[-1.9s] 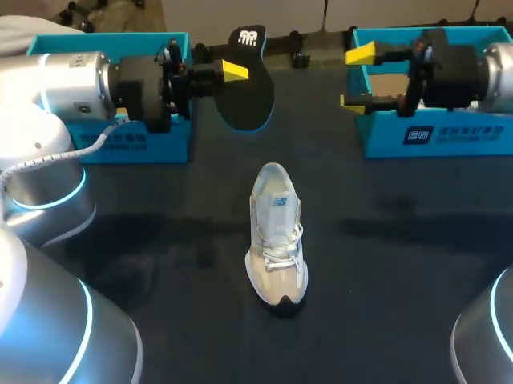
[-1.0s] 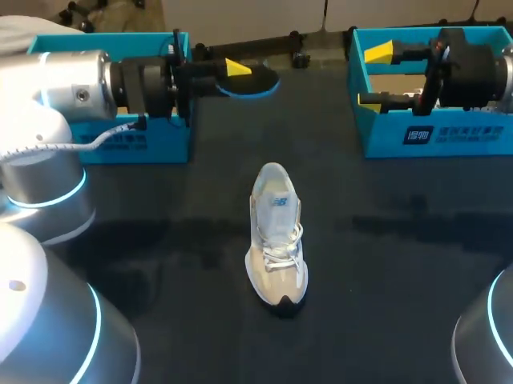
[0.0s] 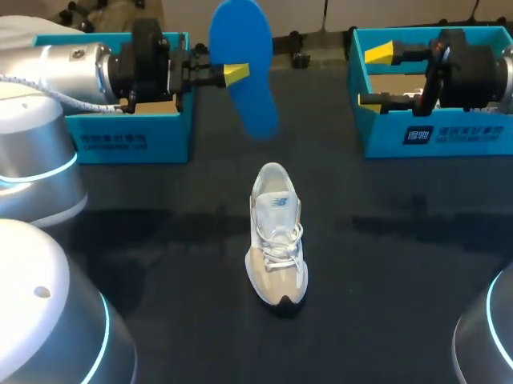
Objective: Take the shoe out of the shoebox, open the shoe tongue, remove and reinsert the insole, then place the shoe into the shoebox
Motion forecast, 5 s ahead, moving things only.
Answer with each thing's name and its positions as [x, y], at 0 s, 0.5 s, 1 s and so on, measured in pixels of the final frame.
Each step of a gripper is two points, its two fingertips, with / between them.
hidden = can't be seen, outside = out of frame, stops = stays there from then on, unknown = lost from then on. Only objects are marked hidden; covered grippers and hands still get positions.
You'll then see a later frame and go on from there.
black and blue insole: [244, 64] [246, 70] [249, 81] [252, 91] [255, 97] [258, 99] stops
robot's left gripper: [248, 64]/[249, 67] [250, 65]/[250, 67] [252, 69]/[252, 68] [253, 73]/[252, 71] [256, 78]/[256, 76] stops
robot's right gripper: [364, 61]/[359, 98] [364, 61]/[359, 98] [364, 61]/[359, 98] [361, 58]/[360, 93] [351, 37]/[366, 68] [335, 4]/[368, 30] outside/[357, 11] [279, 0]/[338, 7] [253, 16]/[315, 15] [236, 21]/[298, 17] [229, 20]/[291, 16]

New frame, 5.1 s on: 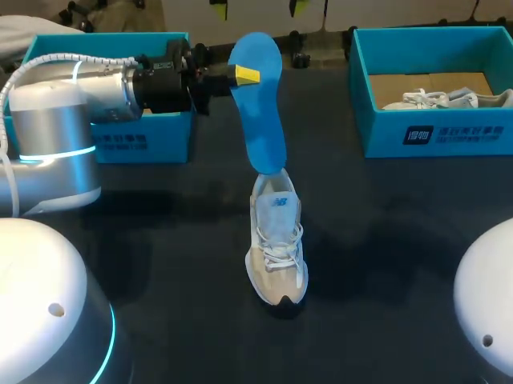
black and blue insole: [259, 100] [259, 100] [259, 100] [259, 100] [259, 100] [259, 100] [259, 100] [260, 100] [255, 88] [251, 74] [250, 66]
robot's left gripper: [259, 79]/[259, 77] [259, 79]/[259, 77] [259, 79]/[259, 77] [259, 79]/[259, 77] [259, 79]/[259, 77] [259, 79]/[259, 77] [259, 79]/[259, 77] [259, 79]/[259, 77] [257, 73]/[257, 71] [255, 71]/[255, 71] [253, 68]/[253, 70]
robot's right gripper: [226, 18]/[288, 15] [249, 16]/[310, 19] [284, 22]/[341, 33] [312, 29]/[360, 49] [322, 38]/[356, 67] [336, 58]/[354, 91] [341, 68]/[341, 103] stops

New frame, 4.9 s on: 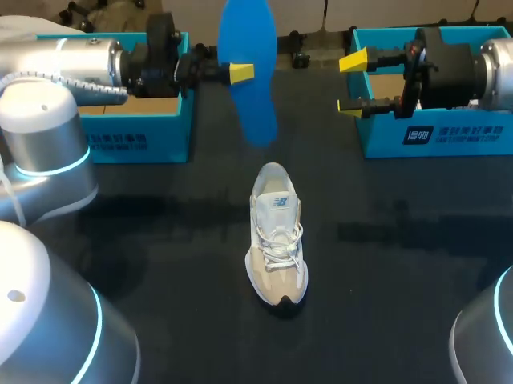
black and blue insole: [250, 66] [249, 69] [248, 73] [249, 79] [252, 81] [257, 81] [273, 80] [286, 80] [292, 80] [297, 82] [304, 77]
robot's left gripper: [253, 68]/[253, 69] [253, 72]/[253, 75] [251, 73]/[251, 77] [254, 82]/[254, 86] [254, 81]/[254, 83] [261, 78]/[261, 81] [277, 78]/[277, 80] [291, 76]/[291, 79] [297, 76]/[297, 79] [292, 65]/[292, 88] [261, 59]/[261, 104]
robot's right gripper: [340, 69]/[338, 104] [339, 69]/[338, 104] [339, 69]/[338, 104] [339, 69]/[338, 104] [339, 69]/[338, 104] [320, 68]/[321, 106] [302, 73]/[304, 104] [294, 81]/[295, 98] [293, 93]/[293, 94] [296, 94]/[296, 96] [306, 92]/[306, 94]

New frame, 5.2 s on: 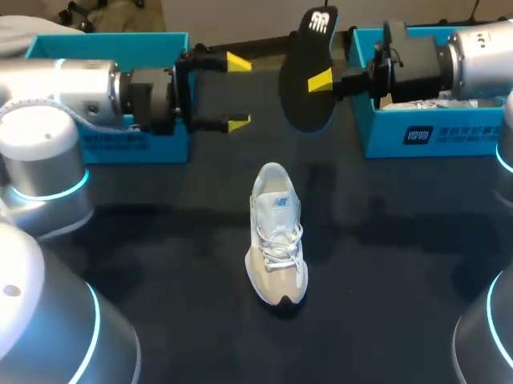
black and blue insole: [309, 73] [299, 56] [289, 38] [285, 38] [284, 39] [279, 44] [275, 45] [274, 50] [272, 63] [269, 70] [273, 75]
robot's left gripper: [249, 70]/[249, 116] [226, 94]/[216, 135] [219, 103]/[204, 145] [220, 103]/[204, 144] [220, 103]/[204, 145] [217, 109]/[200, 151] [217, 126]/[199, 167] [215, 135]/[200, 176] [215, 136]/[200, 177] [220, 134]/[207, 175] [226, 144]/[218, 185]
robot's right gripper: [309, 88]/[309, 89] [298, 79]/[298, 80] [288, 63]/[289, 64] [285, 65]/[286, 66] [286, 65]/[286, 65] [281, 73]/[281, 73] [275, 76]/[276, 76] [275, 83]/[276, 83] [275, 105]/[275, 104] [271, 107]/[271, 106] [276, 113]/[276, 112]

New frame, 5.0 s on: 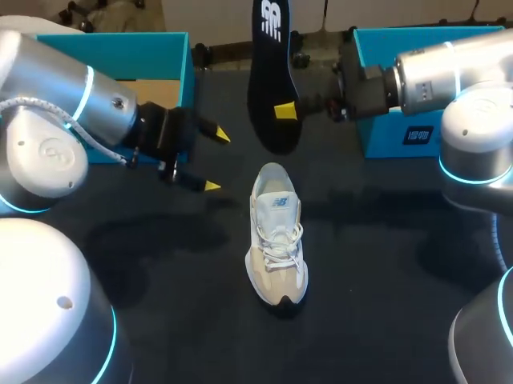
black and blue insole: [273, 75] [277, 90] [278, 98] [275, 110] [274, 117] [275, 124] [277, 130] [278, 134] [277, 140] [274, 152] [273, 165]
robot's left gripper: [226, 144]/[218, 185] [235, 149]/[228, 187] [242, 162]/[233, 196] [246, 165]/[238, 199] stops
robot's right gripper: [276, 113]/[276, 112] [279, 128]/[279, 128] [280, 133]/[280, 133] [277, 144]/[277, 143] [274, 150]/[274, 150] [274, 150]/[274, 150] [277, 160]/[277, 160] [277, 162]/[277, 162] [275, 167]/[275, 167] [276, 178]/[276, 178] [274, 193]/[274, 192]

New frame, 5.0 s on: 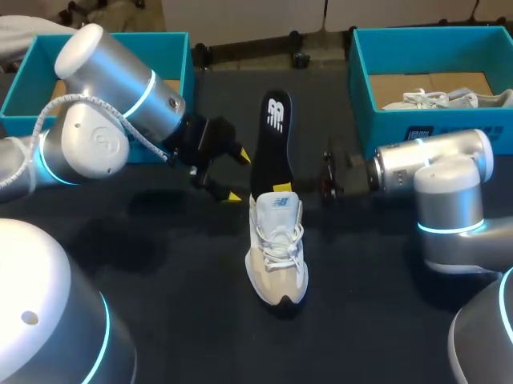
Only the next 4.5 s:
black and blue insole: [273, 165] [273, 170] [269, 167] [269, 167] [269, 167] [269, 172] [270, 183] [271, 187] [272, 194] [273, 200]
robot's right gripper: [274, 193]/[274, 192] [274, 197]/[274, 196] [272, 193]/[272, 189] [273, 186]/[274, 181] [272, 177]/[273, 173] [270, 183]/[270, 182] [273, 197]/[273, 196] [268, 185]/[269, 181] [271, 193]/[271, 193] [272, 196]/[272, 194]

